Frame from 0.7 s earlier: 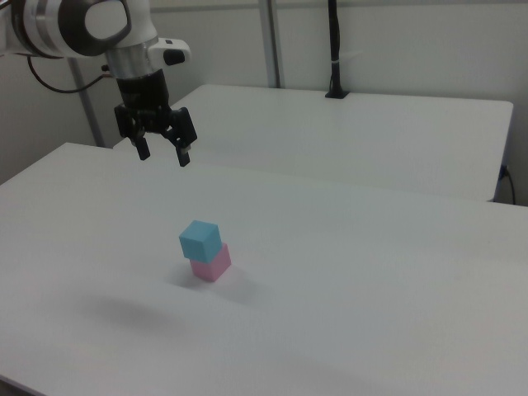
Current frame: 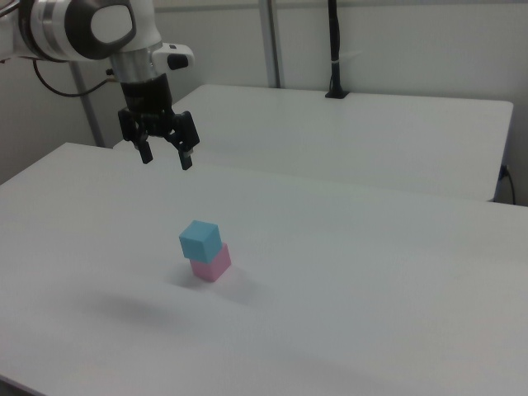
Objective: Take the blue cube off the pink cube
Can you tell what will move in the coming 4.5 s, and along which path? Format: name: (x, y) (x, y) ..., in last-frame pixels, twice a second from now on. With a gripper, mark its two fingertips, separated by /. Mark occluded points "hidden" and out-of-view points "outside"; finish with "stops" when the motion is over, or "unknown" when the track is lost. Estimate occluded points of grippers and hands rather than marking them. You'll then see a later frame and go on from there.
blue cube: (200, 241) (200, 241) (200, 241) (200, 241) (200, 241) (167, 224) (116, 231) (83, 258) (82, 269) (82, 269)
gripper: (185, 168)/(149, 163) (191, 168)/(156, 163) (224, 198)/(190, 193) (210, 223)/(176, 220) (212, 244)/(181, 243) (203, 235)/(181, 235) (115, 234)/(93, 235) (87, 267)/(66, 268) (95, 251)/(64, 252) (152, 182)/(120, 177)

